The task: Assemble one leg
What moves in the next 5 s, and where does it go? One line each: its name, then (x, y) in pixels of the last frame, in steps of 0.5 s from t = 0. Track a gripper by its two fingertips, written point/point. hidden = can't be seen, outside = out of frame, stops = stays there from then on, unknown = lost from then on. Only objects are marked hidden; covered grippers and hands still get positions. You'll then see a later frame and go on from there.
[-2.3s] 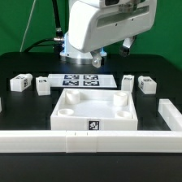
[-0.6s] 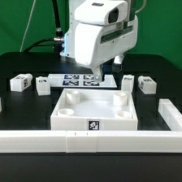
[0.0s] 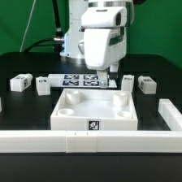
white square tabletop: (95, 110) (95, 110) (95, 110) (95, 110) (96, 110) (98, 111) (110, 113) (124, 115) (131, 117) stops
gripper: (105, 86)/(112, 80) (106, 88)/(111, 82) (103, 96)/(105, 89) (103, 102)/(104, 96) (103, 99)/(103, 99) (103, 100)/(104, 99) (120, 102)/(119, 101) (122, 103)/(122, 102) (128, 105)/(128, 104) (129, 108)/(126, 102) (130, 110)/(125, 99)

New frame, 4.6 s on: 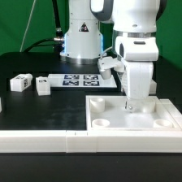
gripper: (130, 108)/(126, 101) (131, 110)/(125, 99) (133, 87)/(129, 79) (130, 85)/(132, 78) (130, 83)/(147, 78) (138, 83)/(161, 79) (139, 82)/(161, 78) (137, 78)/(158, 74) (139, 78)/(160, 74) (139, 84)/(160, 80) (138, 87)/(158, 83)

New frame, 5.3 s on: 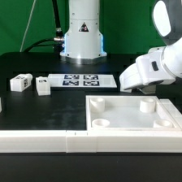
white table leg with tags: (146, 85) (146, 83) (145, 72) (143, 62) (139, 64) (135, 66) (143, 63) (153, 59) (159, 79) (160, 79) (168, 88)
gripper: (140, 87)/(153, 85) (142, 87)/(151, 85) (140, 65)/(150, 64) (142, 65)/(152, 63) (130, 62)/(141, 61) (125, 61)/(137, 60) (141, 55)/(153, 55) (147, 53)/(159, 53) (152, 73)/(165, 73) (153, 73)/(166, 73) (162, 82)/(175, 81)

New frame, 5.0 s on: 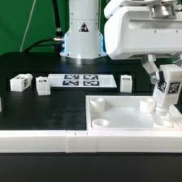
white square tabletop: (132, 117) (131, 117) (130, 117) (129, 117) (127, 117) (127, 117) (127, 117) (127, 117) (127, 117) (130, 117) (132, 117)
white table leg with tags: (168, 88) (168, 99) (167, 104) (164, 104) (162, 103) (162, 103) (162, 103) (162, 103) (161, 103) (164, 103) (164, 104)
gripper: (162, 82)/(175, 81) (162, 92)/(175, 91) (161, 97)/(174, 96) (155, 98)/(170, 97) (148, 99)/(176, 96) (148, 95)/(177, 92) (149, 89)/(179, 87) (147, 94)/(178, 89) (151, 95)/(174, 91) (158, 94)/(173, 92) (156, 95)/(174, 94)

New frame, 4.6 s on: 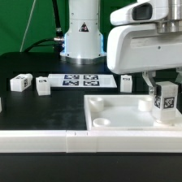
white table leg with tags: (165, 103) (164, 104) (165, 105) (166, 105) (166, 105) (166, 105) (165, 106) (164, 106) (163, 106) (163, 106) (166, 107)
gripper: (159, 94)/(175, 93) (156, 95)/(173, 95) (155, 94)/(170, 95) (147, 93)/outside (149, 96)/outside (152, 97)/(180, 93) (160, 96)/(174, 94) (156, 96)/(173, 96) (154, 96)/(169, 97) (156, 95)/(167, 97) (160, 94)/(168, 98)

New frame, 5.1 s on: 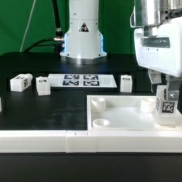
white square tabletop: (132, 117) (132, 117) (132, 117) (132, 117) (132, 117) (132, 117) (131, 117) (130, 116) stops
white table leg with tags: (167, 107) (167, 107) (167, 107) (166, 107) (166, 107) (165, 107) (162, 107) (162, 107) (163, 106) stops
gripper: (160, 93)/(169, 98) (154, 93)/outside (150, 94)/outside (147, 96)/outside (157, 95)/(174, 95) (158, 95)/(174, 97) (160, 95)/(168, 97) (162, 95)/(167, 97) (156, 94)/(180, 98) (149, 94)/outside (141, 96)/(178, 97)

